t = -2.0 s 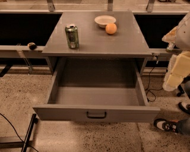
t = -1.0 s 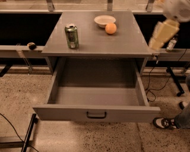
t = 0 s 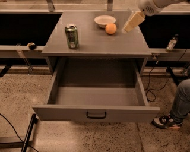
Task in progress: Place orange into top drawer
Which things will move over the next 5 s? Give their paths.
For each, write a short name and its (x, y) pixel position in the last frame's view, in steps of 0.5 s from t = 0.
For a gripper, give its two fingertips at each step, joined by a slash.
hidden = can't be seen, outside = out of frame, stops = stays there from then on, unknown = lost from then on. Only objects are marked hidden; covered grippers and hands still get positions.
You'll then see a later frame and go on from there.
robot gripper: (123, 31)/(133, 6) (118, 36)/(131, 17) (111, 45)/(128, 29) (110, 40)/(128, 27) (107, 39)/(125, 27) (98, 34)/(118, 25) (93, 32)/(113, 23) (94, 33)/(115, 23) (95, 32)/(117, 23) (97, 31)/(119, 23) (102, 30)/(118, 24)

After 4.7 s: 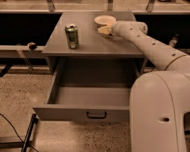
orange: (111, 28) (111, 28) (113, 26) (114, 23) (111, 26) (113, 38) (118, 47) (122, 53) (121, 56) (122, 66) (122, 72)
robot gripper: (99, 30)/(120, 23) (104, 29)/(117, 24) (106, 27)/(115, 23) (107, 23)/(114, 19) (104, 27)/(110, 21) (106, 39)/(112, 33) (111, 49)/(117, 42) (115, 56)/(121, 48) (115, 59)/(120, 50) (117, 70)/(120, 60) (118, 77)/(119, 65)

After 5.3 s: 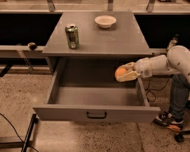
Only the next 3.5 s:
orange: (121, 74) (117, 83) (115, 88) (115, 89) (114, 90) (115, 91) (118, 92) (116, 93)
robot gripper: (117, 79)/(118, 68) (114, 90)/(114, 77) (112, 94)/(112, 81) (111, 95)/(111, 83) (111, 97)/(111, 83) (112, 99)/(112, 81) (115, 103)/(114, 75) (120, 102)/(118, 72)

